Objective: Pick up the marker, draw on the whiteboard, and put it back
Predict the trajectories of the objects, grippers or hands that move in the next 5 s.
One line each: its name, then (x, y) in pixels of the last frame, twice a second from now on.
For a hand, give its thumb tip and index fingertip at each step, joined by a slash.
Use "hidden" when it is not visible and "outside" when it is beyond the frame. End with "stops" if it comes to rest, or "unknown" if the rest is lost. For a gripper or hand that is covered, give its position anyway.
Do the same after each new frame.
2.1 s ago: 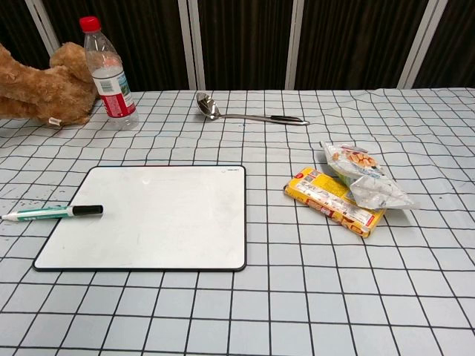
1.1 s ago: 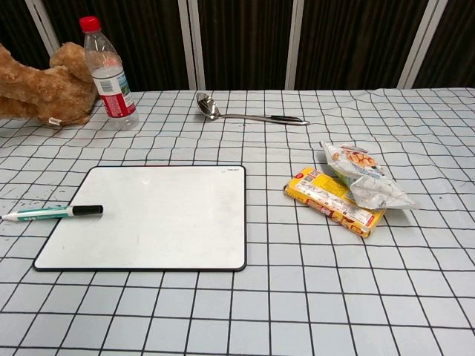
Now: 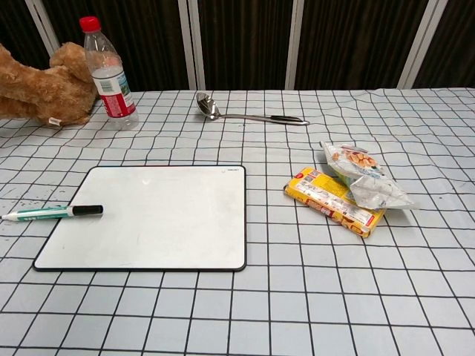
green and white marker with black cap: (52, 213) (52, 213) (52, 213) (52, 213) (52, 213) (58, 200) (107, 150) (170, 158) (189, 165) (174, 164) (152, 146)
robot hand with orange thumb: outside outside (12, 217)/(22, 196) (39, 218)/(47, 202) (50, 222)/(56, 207) (59, 209)/(62, 194) (108, 162)/(103, 145) (172, 172)/(166, 154) (191, 177)/(186, 160) (175, 175)/(170, 159) (153, 158)/(148, 142)

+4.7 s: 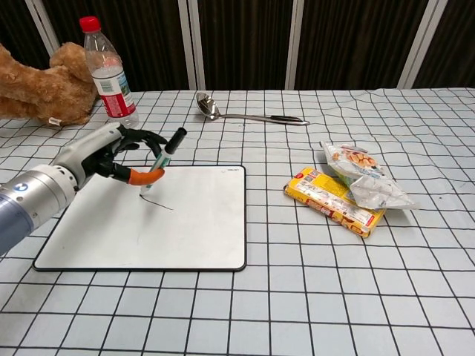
green and white marker with black cap: (163, 161) (145, 137) (154, 145) (171, 159) (175, 165) (161, 171) (140, 149) (101, 119) (55, 150) (46, 186) (63, 199)
robot hand with orange thumb: (163, 171)/(159, 156) (147, 149)/(141, 132) (157, 157)/(150, 141) (174, 171)/(168, 155) (177, 175)/(171, 160) (163, 181)/(158, 166) (143, 161)/(137, 144) (106, 132)/(100, 113) (59, 160)/(59, 142) (41, 196)/(45, 174) (46, 211)/(53, 180)

